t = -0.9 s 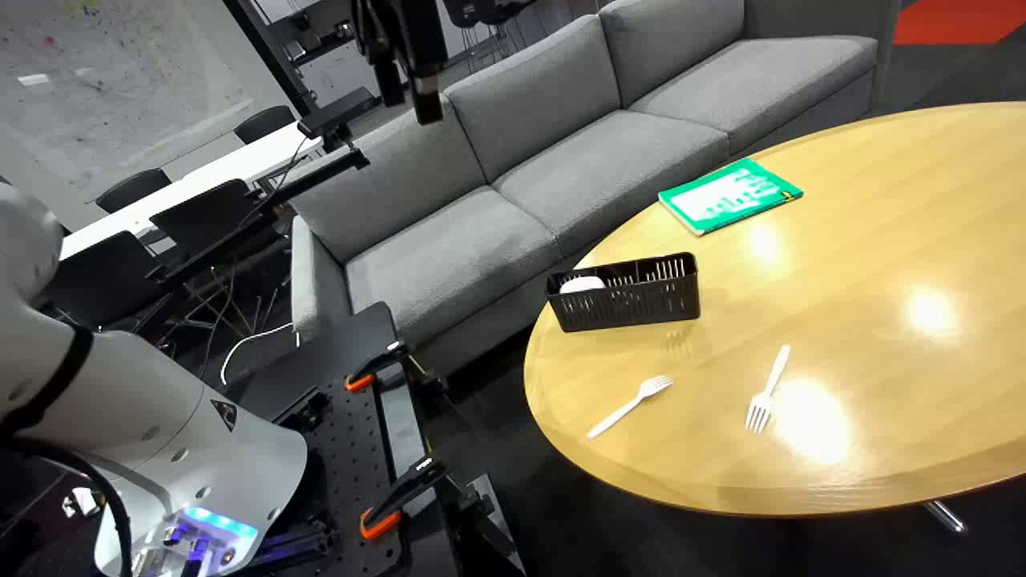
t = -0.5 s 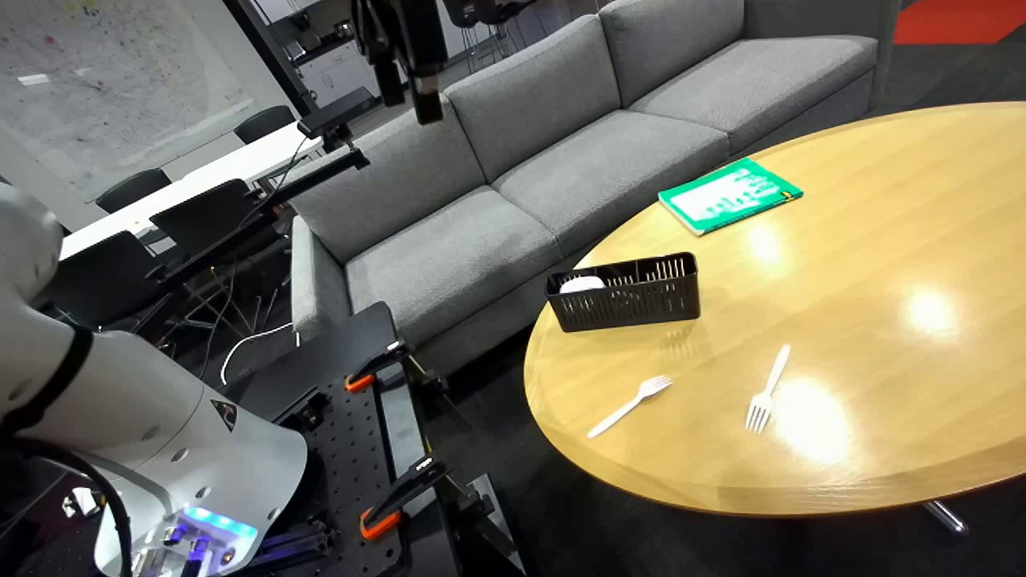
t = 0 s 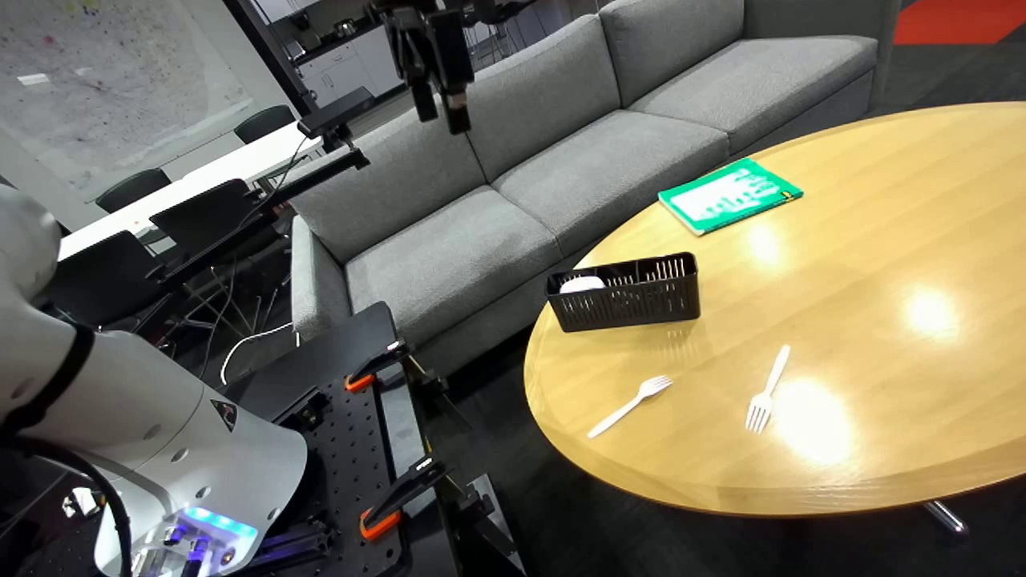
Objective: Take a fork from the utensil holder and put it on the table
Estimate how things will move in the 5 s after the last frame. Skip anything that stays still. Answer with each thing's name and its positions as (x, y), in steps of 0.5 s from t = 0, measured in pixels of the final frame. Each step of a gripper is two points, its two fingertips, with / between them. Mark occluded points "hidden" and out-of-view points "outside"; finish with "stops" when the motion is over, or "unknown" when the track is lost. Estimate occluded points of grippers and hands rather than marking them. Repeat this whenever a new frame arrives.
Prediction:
white plastic fork: (611, 293) (611, 293) (611, 293) (611, 293) (611, 293) (611, 293) (611, 293) (613, 293) (620, 291) (616, 281) (598, 253)
gripper: (462, 130)/(431, 119) (518, 173)/(496, 167) (555, 220)/(538, 213) (556, 224)/(541, 220) (553, 242)/(539, 244) (577, 261)/(559, 267) (594, 272)/(575, 279) (601, 281)/(589, 286) (594, 284)/(593, 284) (588, 276)/(587, 276) (566, 242)/(566, 242)

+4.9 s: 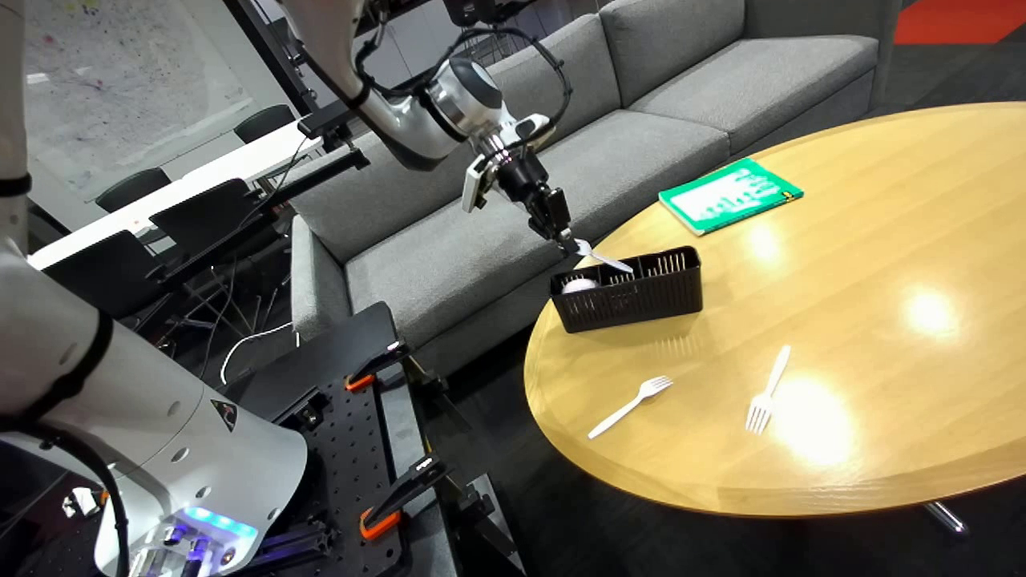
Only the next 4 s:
white plastic fork: (604, 260) (582, 234) (596, 250) (628, 259) (659, 290) (669, 310) (685, 323) (697, 331) (694, 319)
gripper: (574, 252)/(573, 253) (546, 227)/(546, 228) (550, 246)/(550, 246) (585, 254)/(585, 253) (624, 287)/(624, 286) (637, 306)/(637, 305) (651, 320)/(652, 319) (657, 330)/(660, 324) (662, 331)/(675, 298)

